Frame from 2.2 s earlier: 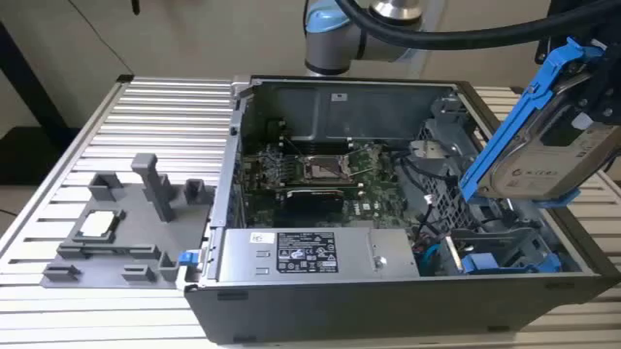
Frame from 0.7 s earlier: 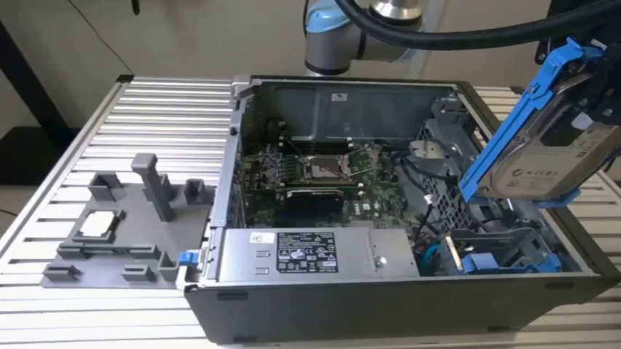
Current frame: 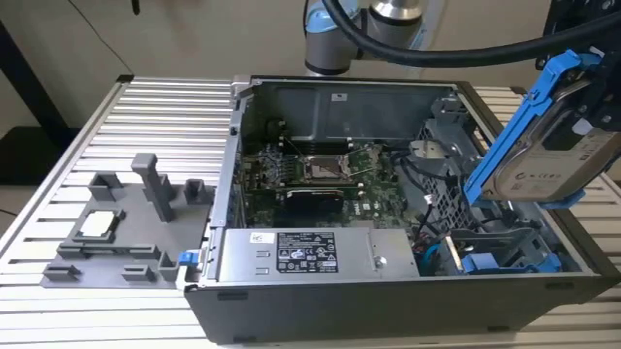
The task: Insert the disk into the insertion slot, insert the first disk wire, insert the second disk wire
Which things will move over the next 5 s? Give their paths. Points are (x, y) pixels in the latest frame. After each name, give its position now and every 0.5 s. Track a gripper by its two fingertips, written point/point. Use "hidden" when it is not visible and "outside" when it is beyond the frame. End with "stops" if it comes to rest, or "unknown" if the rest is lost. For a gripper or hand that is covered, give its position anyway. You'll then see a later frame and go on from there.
hard disk in blue caddy: (566, 136) (561, 142) (556, 149) (550, 157) (545, 163) (542, 167) (539, 170) (537, 174) (535, 178) (532, 182) (530, 186)
gripper: (539, 130)/(555, 147) (536, 135)/(551, 153) (531, 142)/(546, 159) (527, 148)/(541, 165) (523, 154)/(536, 171) (520, 158)/(533, 175) (517, 161)/(530, 178) (516, 165)/(528, 182) (515, 169)/(527, 186) (513, 173)/(525, 191) (512, 178)/(524, 195)

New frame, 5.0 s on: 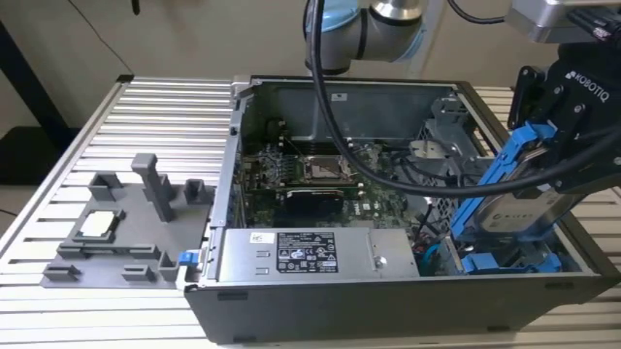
hard disk in blue caddy: (530, 186) (529, 190) (528, 194) (526, 199) (522, 204) (519, 209) (515, 214) (513, 217) (510, 222) (500, 237) (494, 245)
gripper: (512, 178)/(524, 195) (512, 182)/(524, 199) (513, 186)/(525, 203) (512, 190)/(524, 207) (509, 195)/(521, 212) (505, 200)/(516, 217) (501, 205)/(512, 222) (497, 210)/(508, 227) stops

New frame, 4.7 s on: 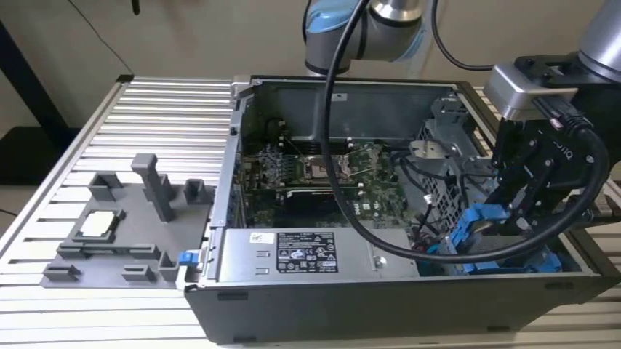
hard disk in blue caddy: (496, 242) (494, 247) (491, 251) (489, 255) stops
gripper: (495, 207)/(509, 230) (496, 206)/(510, 229) (503, 197)/(518, 220) (506, 193)/(521, 216) (513, 186)/(527, 209) (515, 177)/(528, 200) (512, 172)/(525, 195) (508, 173)/(523, 195) (510, 172)/(525, 194) stops

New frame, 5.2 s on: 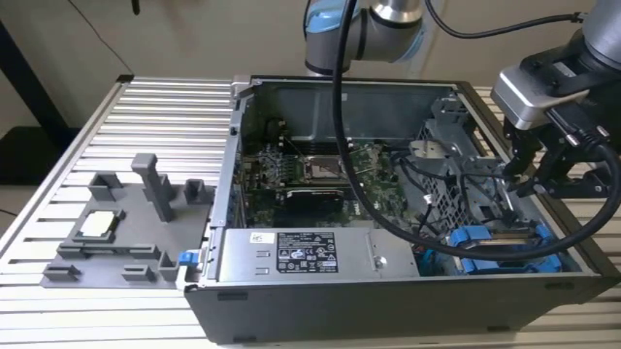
gripper: (511, 171)/(527, 192) (515, 177)/(522, 186) (516, 178)/(521, 185) (519, 180)/(524, 186) (524, 183)/(529, 189) (526, 190)/(531, 196) (526, 194)/(531, 200) (528, 196)/(533, 203) (530, 199)/(535, 205) (529, 201)/(534, 208) (528, 203)/(533, 210)

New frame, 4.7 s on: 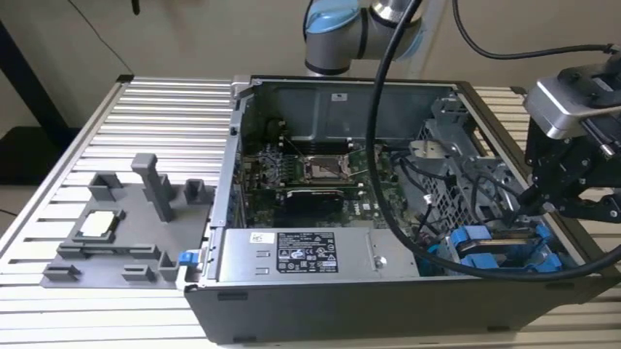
gripper: (528, 202)/(533, 209) (528, 204)/(533, 211) (529, 206)/(533, 213) (529, 208)/(533, 215) (528, 209)/(533, 216) (527, 211)/(531, 218) (526, 213)/(530, 220) (525, 215)/(529, 222) stops

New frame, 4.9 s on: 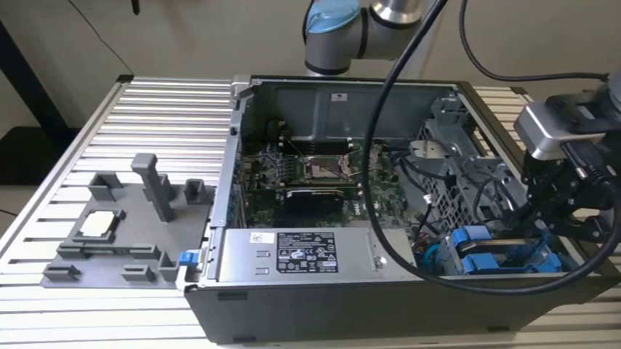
gripper: (524, 218)/(527, 225) (523, 218)/(526, 225) (522, 220)/(526, 227) (522, 221)/(525, 228) (521, 223)/(524, 230) (518, 227)/(521, 234) (516, 230)/(519, 236) (515, 230)/(518, 237) (518, 223)/(524, 236) (528, 212)/(534, 225) (539, 200)/(546, 213)

